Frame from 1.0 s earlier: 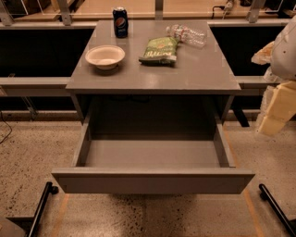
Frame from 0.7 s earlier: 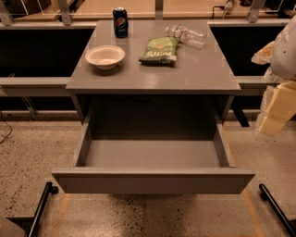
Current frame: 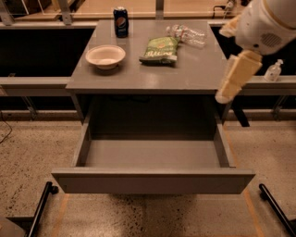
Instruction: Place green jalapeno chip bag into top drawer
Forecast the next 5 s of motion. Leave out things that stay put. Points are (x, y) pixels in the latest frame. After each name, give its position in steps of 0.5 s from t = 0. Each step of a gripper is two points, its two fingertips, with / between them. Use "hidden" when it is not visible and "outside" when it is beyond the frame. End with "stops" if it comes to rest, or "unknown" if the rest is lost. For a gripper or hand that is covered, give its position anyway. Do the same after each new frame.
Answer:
robot gripper with beige fingers: (221, 100)/(221, 91) (218, 97)/(218, 89) (207, 90)/(208, 81) (191, 80)/(193, 72) (175, 70)/(178, 62) (171, 73)/(174, 65) (164, 77)/(167, 68) (157, 77)/(166, 57) (151, 76)/(160, 56) (152, 68)/(160, 52) (155, 61)/(160, 54)

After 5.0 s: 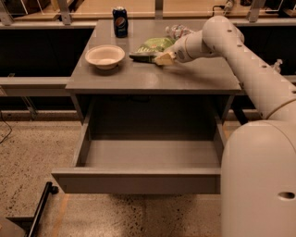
green jalapeno chip bag: (154, 50) (153, 49) (152, 57) (152, 69) (151, 81) (148, 84) (148, 86) (146, 127) (147, 154) (144, 159) (152, 161)
robot gripper with beige fingers: (155, 61)/(160, 54) (159, 54)/(161, 49) (161, 59)/(163, 53) (163, 69)/(165, 63) (165, 79)/(167, 72) (162, 84)/(164, 76) (161, 85)/(164, 77) (157, 120)/(160, 112) (156, 150)/(160, 142) (156, 160)/(160, 151) (157, 156)/(161, 144)

